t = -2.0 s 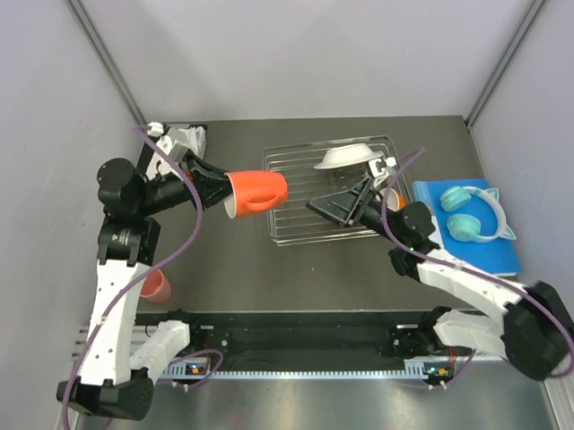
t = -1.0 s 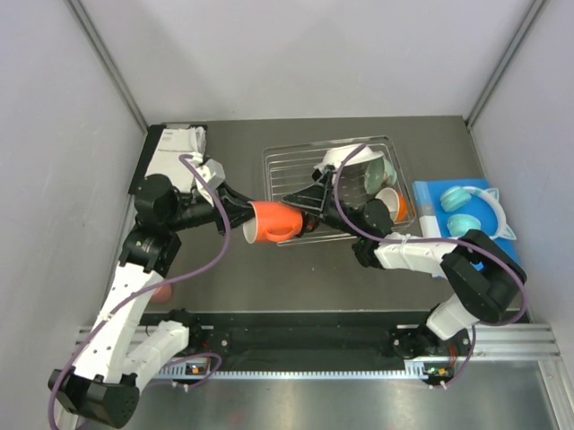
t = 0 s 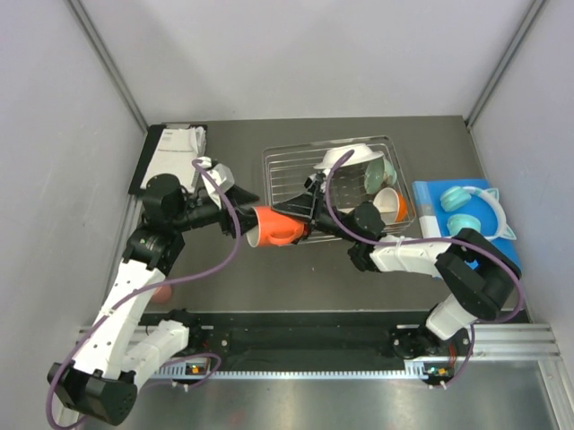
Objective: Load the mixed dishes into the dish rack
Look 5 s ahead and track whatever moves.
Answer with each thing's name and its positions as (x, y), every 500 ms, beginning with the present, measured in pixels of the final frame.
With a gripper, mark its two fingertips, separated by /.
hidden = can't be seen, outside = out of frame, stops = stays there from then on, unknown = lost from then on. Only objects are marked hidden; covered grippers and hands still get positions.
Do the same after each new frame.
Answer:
orange mug: (276, 226) (294, 180) (279, 155) (290, 172) stops
robot's left gripper: (259, 197)/(268, 216) (223, 176)/(248, 203) (203, 187)/(234, 204) (198, 193)/(230, 209) (198, 196)/(230, 212) (199, 197)/(231, 213) (203, 202)/(233, 218) (203, 204)/(233, 220) (182, 204)/(216, 219) (129, 245)/(168, 256) (116, 265)/(154, 274)
robot's right gripper: (271, 209)/(263, 224) (286, 164)/(294, 170) (267, 146)/(290, 139) (281, 172)/(301, 159) (276, 173)/(295, 160) (280, 175)/(299, 165) (278, 174)/(297, 164) (274, 177)/(298, 163) (270, 149)/(299, 132) (285, 191)/(317, 172) (295, 220)/(327, 203)

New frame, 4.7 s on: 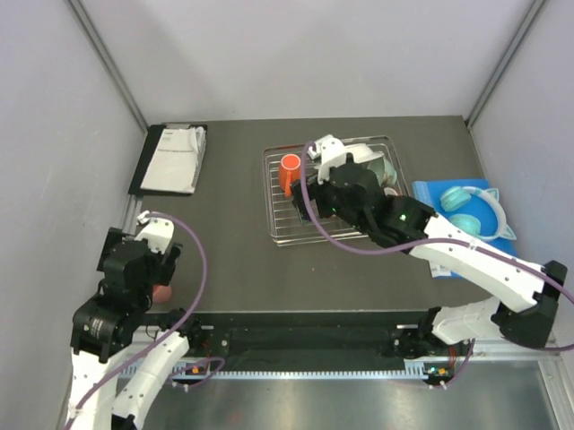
pink cup: (152, 285) hidden hidden (152, 285) hidden hidden (191, 154) (241, 155) (279, 166) (280, 177) (282, 185)
robot's left gripper: (118, 248)/(158, 257) (123, 270)/(159, 280) (140, 276)/(173, 285) (156, 278)/(182, 292) (163, 280)/(182, 291) (174, 288)/(175, 289) (193, 172)/(193, 172) (267, 134)/(267, 134) (271, 163)/(271, 163) (274, 178)/(274, 178) (275, 184)/(275, 184)
robot's right gripper: (294, 201)/(326, 182) (295, 223)/(326, 206) (293, 226)/(325, 210) (294, 226)/(327, 210) (298, 225)/(332, 210) (307, 227)/(340, 212) (303, 218)/(337, 204) (332, 178)/(342, 170) (305, 181)/(306, 183) (292, 176)/(293, 182) (282, 168)/(281, 177)

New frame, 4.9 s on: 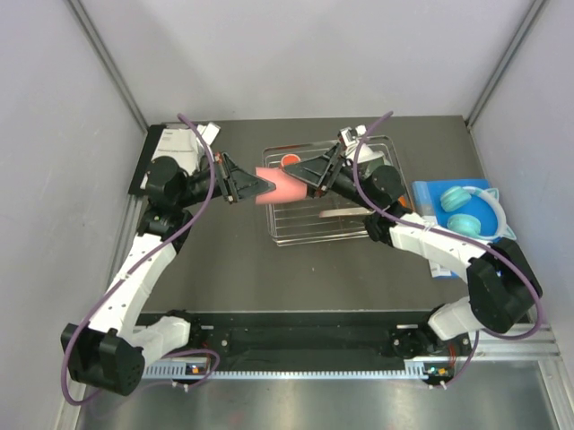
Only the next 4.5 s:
pink cup: (282, 185) (282, 183) (282, 188) (283, 190) (285, 164) (296, 206) (299, 216) (291, 219) stops
robot's left gripper: (275, 184)/(275, 184) (275, 183)/(275, 183) (274, 182)/(275, 182) (243, 166)/(254, 166) (190, 171)/(216, 176) (187, 191)/(215, 197) (187, 194)/(215, 200) (188, 199)/(216, 204) (189, 201)/(216, 206) (183, 200)/(213, 205)
robot's right gripper: (283, 167)/(282, 176) (282, 170)/(281, 177) (283, 172)/(282, 179) (285, 181)/(290, 186) (274, 155)/(293, 151) (284, 202)/(302, 191) (287, 217)/(303, 205) (276, 216)/(291, 206) (275, 222)/(299, 204) (278, 186)/(307, 168)

